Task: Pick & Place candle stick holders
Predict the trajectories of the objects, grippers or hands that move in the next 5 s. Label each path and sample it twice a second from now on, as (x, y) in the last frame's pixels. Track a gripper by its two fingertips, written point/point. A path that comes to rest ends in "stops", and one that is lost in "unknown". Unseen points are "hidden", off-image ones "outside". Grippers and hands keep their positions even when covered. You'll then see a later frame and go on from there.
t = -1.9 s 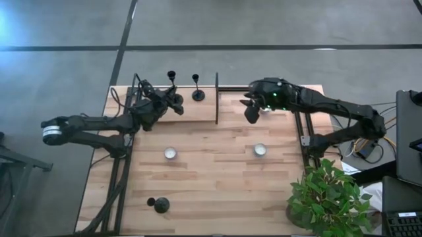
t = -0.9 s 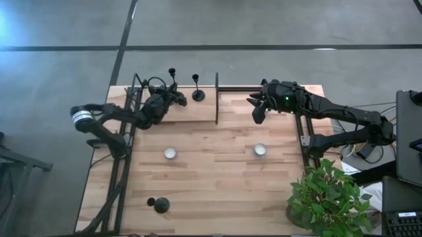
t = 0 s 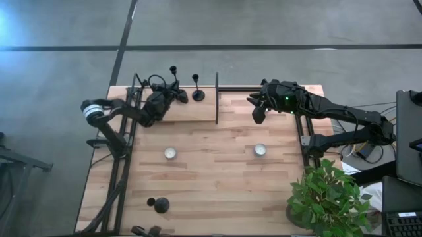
robot's left gripper: (178, 80)/(179, 81) (177, 80)/(178, 80) (178, 81)/(179, 81) (178, 82)/(179, 83) (177, 85)/(178, 85) (177, 85)/(179, 86) (176, 88)/(178, 88) (167, 91)/(169, 92) (175, 100)/(176, 102) (164, 104)/(164, 106) (145, 117)/(145, 117)

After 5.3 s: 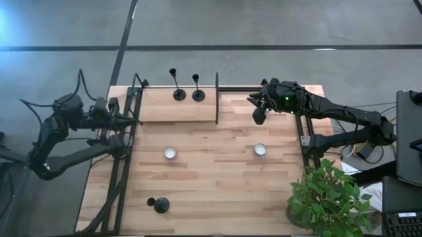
robot's left gripper: (141, 117)/(141, 117) (154, 115)/(154, 115) (174, 126)/(174, 126) (169, 132)/(169, 132) (157, 139)/(157, 139) (152, 157)/(152, 157) (146, 165)/(146, 165) (141, 180)/(141, 180) (137, 194)/(137, 194) (143, 190)/(140, 194) (146, 187)/(140, 195)

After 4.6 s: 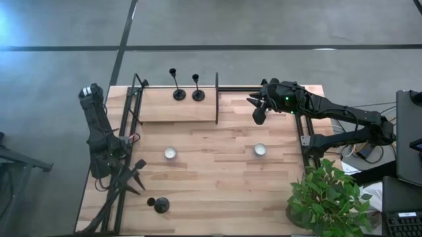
short black candlestick holder: (159, 205) (159, 205) (159, 205) (159, 205) (159, 205) (159, 205) (159, 205) (159, 204) (172, 188) (196, 163) (196, 143)
robot's left gripper: (144, 190)/(139, 195) (147, 189)/(141, 197) (149, 193)/(143, 201) (151, 198)/(144, 205) (154, 200)/(148, 207) (159, 202)/(153, 209) (159, 204)/(154, 210) (157, 207)/(157, 208) (170, 185)/(169, 186) (200, 162)/(200, 163) (197, 136)/(198, 136)

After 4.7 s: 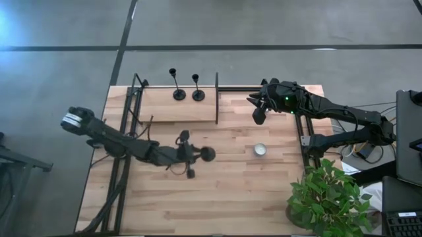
short black candlestick holder: (206, 153) (190, 136) (173, 119) (162, 106) (157, 98) (157, 94) (159, 92) stops
robot's left gripper: (207, 149)/(207, 150) (188, 130)/(189, 131) (170, 112)/(171, 113) (158, 98)/(159, 99) (155, 92)/(155, 92) (154, 89)/(154, 89) (157, 86)/(158, 87) stops

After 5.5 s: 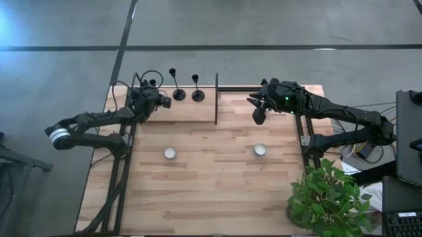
robot's left gripper: (156, 89)/(158, 90) (153, 88)/(157, 88) (152, 88)/(158, 88) (155, 90)/(161, 91) (152, 92)/(158, 94) (153, 94)/(159, 96) (152, 92)/(157, 95) (150, 95)/(155, 98) (150, 97)/(155, 101) (146, 101)/(151, 105) (147, 107)/(152, 111)

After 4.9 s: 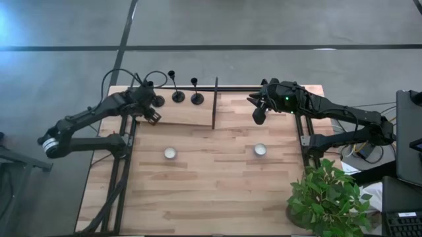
robot's left gripper: (147, 107)/(152, 110) (148, 103)/(153, 107) (148, 105)/(151, 108) (155, 105)/(158, 108) (160, 105)/(163, 107) (166, 114)/(169, 115) (161, 113)/(164, 113) (156, 108)/(159, 108) (155, 113)/(159, 113) (156, 111)/(163, 112) (157, 104)/(162, 104)

